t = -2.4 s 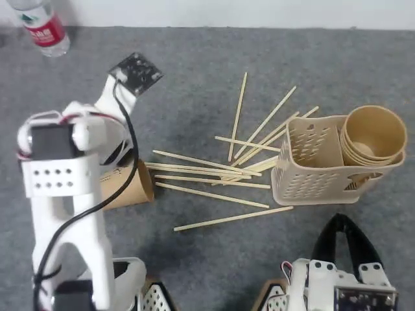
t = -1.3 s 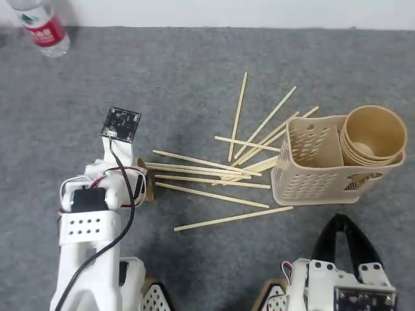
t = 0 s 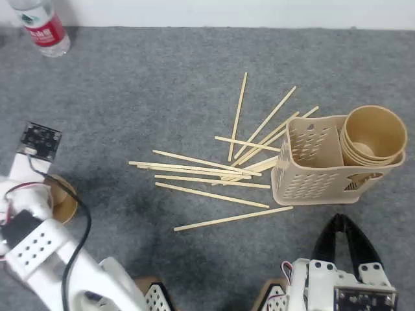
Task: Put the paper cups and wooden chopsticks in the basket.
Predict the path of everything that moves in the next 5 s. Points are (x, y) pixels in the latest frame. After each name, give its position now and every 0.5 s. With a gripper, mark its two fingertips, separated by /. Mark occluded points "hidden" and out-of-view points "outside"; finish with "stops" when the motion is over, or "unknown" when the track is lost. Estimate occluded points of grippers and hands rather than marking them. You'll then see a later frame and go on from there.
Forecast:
brown paper cup: (53, 200) (60, 207) (107, 175) (165, 135) (232, 105) (335, 120) (391, 130) (377, 133) stops
left gripper: (51, 193)/(56, 194) (57, 200)/(63, 201) (92, 161)/(100, 162) (135, 110)/(144, 112) (193, 74)/(204, 76) (317, 94)/(325, 98) (386, 108)/(393, 113) (372, 113)/(380, 117) (232, 43)/(245, 48) (129, 81)/(145, 82) (131, 132)/(148, 134)
right gripper: (337, 214)/(343, 215) (337, 214)/(343, 215) (337, 214)/(343, 215) (337, 214)/(343, 215) (336, 214)/(342, 214) (336, 213)/(342, 214) (336, 213)/(342, 214) (337, 213)/(342, 214) (342, 205)/(348, 206) (384, 159)/(391, 160) (395, 142)/(403, 143)

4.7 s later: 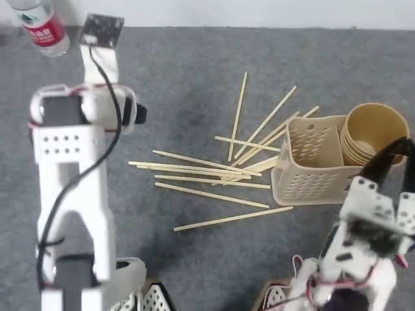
brown paper cup: (375, 134) (374, 135) (373, 136) (373, 136) (372, 135) (370, 134) (385, 132) (409, 136) (409, 132) hidden hidden
stack of brown paper cups: (372, 140) (371, 140) (371, 140) (371, 140) (370, 139) (368, 139) (381, 137) (401, 139) (404, 137) (406, 142) (409, 146)
beige plastic basket: (333, 161) (333, 161) (333, 161) (333, 161) (332, 160) (331, 160) (337, 151) (358, 142) (370, 144) (373, 150) (374, 154)
wooden chopstick: (268, 148) (268, 148) (268, 148) (268, 148) (268, 148) (268, 148) (264, 141) (242, 107) (235, 97) stops
wooden chopstick: (278, 163) (278, 163) (278, 163) (278, 163) (278, 163) (278, 163) (272, 156) (275, 158) (279, 163) stops
left gripper: (128, 111)/(145, 114) (132, 146)/(150, 147) (132, 165)/(150, 166) (131, 170)/(148, 171) (131, 172)/(147, 172) (131, 172)/(147, 172) (131, 172)/(147, 172) (131, 172)/(147, 172) (131, 173)/(148, 173) (131, 173)/(148, 173) (121, 172)/(138, 170)
right gripper: (401, 139)/(409, 141) (391, 143)/(399, 144) (401, 140)/(407, 150) (411, 130)/(414, 144) (403, 127)/(411, 138) (388, 131)/(405, 138) (392, 133)/(405, 138) outside outside outside outside

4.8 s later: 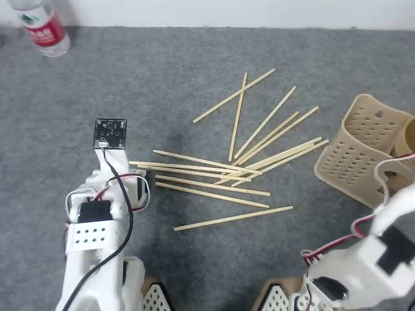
wooden chopstick: (261, 142) (261, 142) (261, 142) (261, 142) (263, 147) (267, 157) stops
wooden chopstick: (277, 136) (277, 136) (277, 136) (277, 136) (280, 141) (287, 150) stops
wooden chopstick: (185, 168) (185, 168) (185, 168) (185, 168) (187, 167) (189, 164) (191, 161) (242, 107) (411, 52) hidden hidden
wooden chopstick: (194, 173) (194, 173) (194, 173) (194, 173) (196, 172) (200, 171) (203, 168) (232, 121) hidden hidden hidden
left gripper: (131, 173)/(148, 173) (107, 170)/(123, 165) (80, 170)/(93, 161) (81, 169)/(96, 159) (82, 168)/(98, 158) stops
right gripper: outside (359, 111)/(388, 107) (256, 153)/(276, 133) (226, 172)/(245, 144) (224, 178)/(238, 154) (228, 174)/(233, 165) (230, 172)/(233, 167) (278, 129)/(281, 124) (414, 108)/(414, 108) (414, 126)/(414, 129) (414, 119)/(414, 123)

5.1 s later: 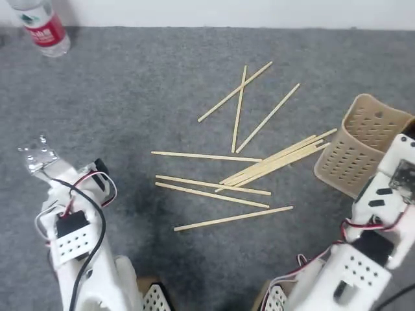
wooden chopstick: hidden hidden (412, 87) (402, 119) (399, 126) (399, 126) (398, 126) (405, 107) (407, 94) (399, 104) hidden
wooden chopstick: hidden hidden (414, 91) (401, 132) (352, 157) (295, 176) (272, 183) stops
right gripper: (414, 118)/(414, 122) (414, 131)/(414, 135) (414, 138)/(414, 141) (413, 141)/(414, 145) (403, 137)/(414, 140) (390, 131)/(413, 133) (387, 122)/(410, 123) (399, 100)/(411, 101) (409, 77)/(414, 80) (401, 76)/(414, 82) (372, 102)/(390, 106)

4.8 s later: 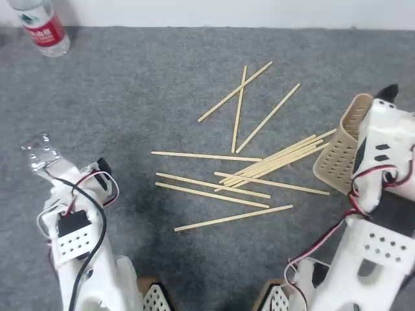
wooden chopstick: (268, 159) (268, 159) (268, 159) (268, 159) (268, 158) (268, 157) (267, 155) (265, 154) stops
wooden chopstick: (288, 152) (288, 152) (288, 152) (288, 152) (288, 152) (290, 149) (292, 146) (293, 145) stops
wooden chopstick: (206, 156) (206, 156) (206, 156) (206, 156) (206, 156) (206, 156) (206, 156) (205, 156) (199, 139) (196, 127) (196, 127)
wooden chopstick: (266, 168) (266, 168) (266, 168) (265, 169) (264, 169) (264, 168) (262, 167) (258, 166) (248, 150) (250, 124) (267, 104)
wooden chopstick: (274, 162) (274, 162) (274, 162) (273, 162) (273, 163) (273, 163) (272, 164) (267, 164) (256, 151) (256, 128) (271, 109)
wooden chopstick: (281, 165) (281, 165) (281, 165) (281, 165) (281, 165) (281, 165) (279, 166) (273, 165) (261, 150) (260, 122) (270, 96)
right gripper: (396, 86)/(414, 97) (336, 126)/(354, 120) (276, 167)/(292, 143) (266, 174)/(280, 149) (269, 174)/(279, 150) (274, 172)/(281, 153) (276, 169)/(280, 158) (268, 166)/(270, 160) (255, 153)/(258, 148) (252, 130)/(257, 126) (262, 107)/(270, 103)

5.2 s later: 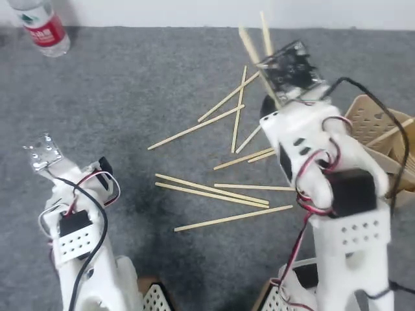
wooden chopstick: (275, 97) (323, 87) (363, 82) (374, 102) (368, 131) (353, 144) stops
wooden chopstick: (279, 104) (325, 93) (364, 87) (376, 108) (383, 148) (386, 156) stops
wooden chopstick: (276, 87) (319, 168) (352, 237) (345, 257) (345, 257) (345, 257) hidden (345, 257) stops
right gripper: (268, 97)/(276, 95) (317, 81)/(326, 80) (359, 73)/(368, 73) (369, 95)/(384, 97) (367, 110)/(405, 112) (341, 143)/(373, 135) (320, 191)/(345, 176) (317, 216)/(339, 200) (315, 223)/(335, 207) stops

